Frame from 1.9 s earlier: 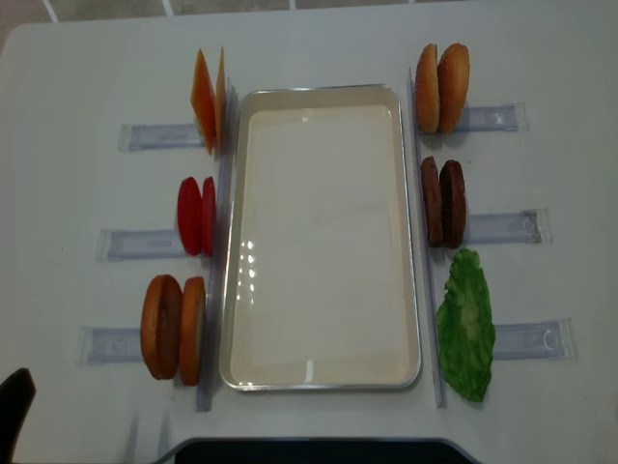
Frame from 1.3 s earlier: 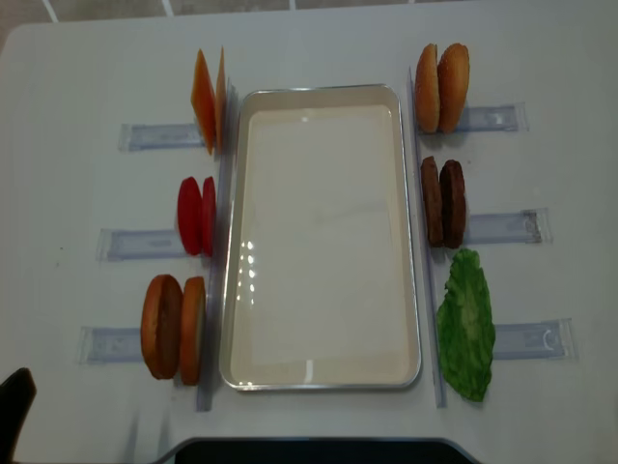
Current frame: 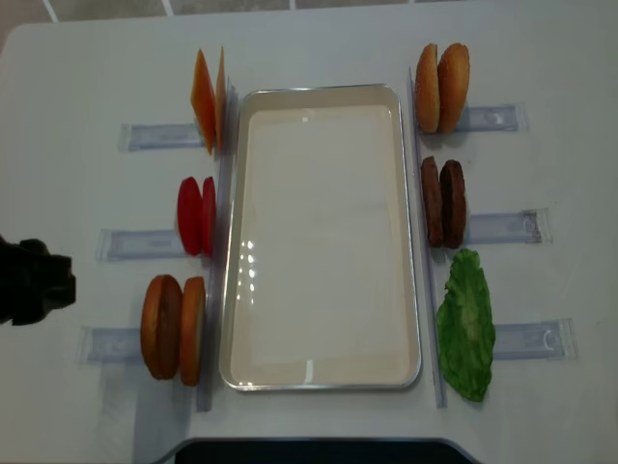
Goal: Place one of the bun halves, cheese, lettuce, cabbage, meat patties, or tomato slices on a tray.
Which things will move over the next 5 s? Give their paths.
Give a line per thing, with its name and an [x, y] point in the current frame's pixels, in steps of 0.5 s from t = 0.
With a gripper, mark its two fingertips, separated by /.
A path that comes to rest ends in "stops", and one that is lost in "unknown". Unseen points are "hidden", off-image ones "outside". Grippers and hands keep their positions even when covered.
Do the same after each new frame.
black robot gripper: [72, 295]/[65, 293] [83, 287]/[72, 285] [93, 279]/[79, 278] [98, 278]/[81, 277] [100, 283]/[79, 282] [103, 288]/[79, 288] [137, 297]/[112, 297] [172, 309]/[145, 309] [195, 309]/[168, 309] [214, 299]/[184, 301] [216, 312]/[186, 313]

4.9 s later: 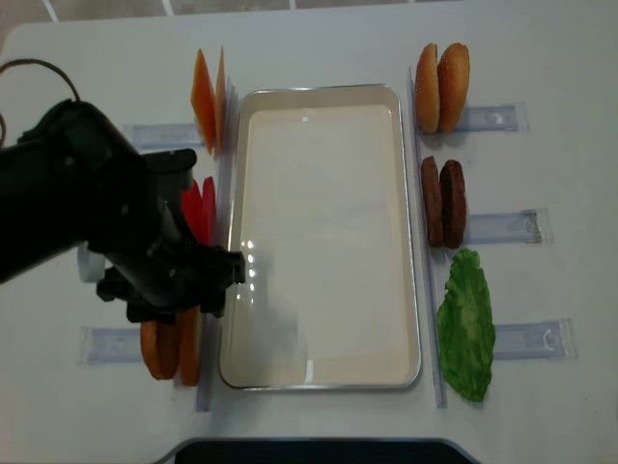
bun half with pale cut face: [193, 331] [193, 331] [191, 333] [227, 301] [263, 269] [302, 247] [330, 265] [339, 276] [336, 283] [327, 290] [323, 295]
black robot gripper: [218, 310]/[186, 311] [210, 316]/[184, 317] [200, 321]/[183, 321] [232, 289]/[216, 290] [263, 257]/[248, 259] [299, 234]/[283, 238] [327, 253]/[313, 257] [337, 263]/[323, 268] [331, 271]/[315, 275] [319, 281]/[301, 284] [302, 271]/[280, 273]

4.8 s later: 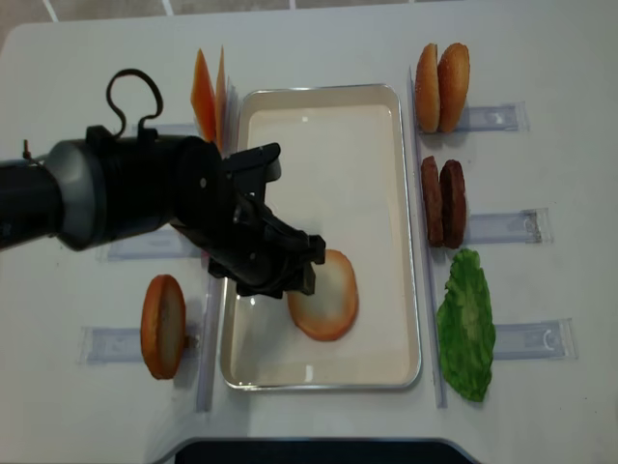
black robot gripper: [312, 287]/[293, 289] [288, 248]/[261, 248] [265, 209]/[230, 208] [196, 216]/[159, 216] [128, 223]/[88, 224] [74, 273]/[35, 274] [42, 371]/[16, 372] [52, 432]/[29, 439] [45, 406]/[29, 408] [38, 380]/[29, 378] [29, 371]/[22, 368]

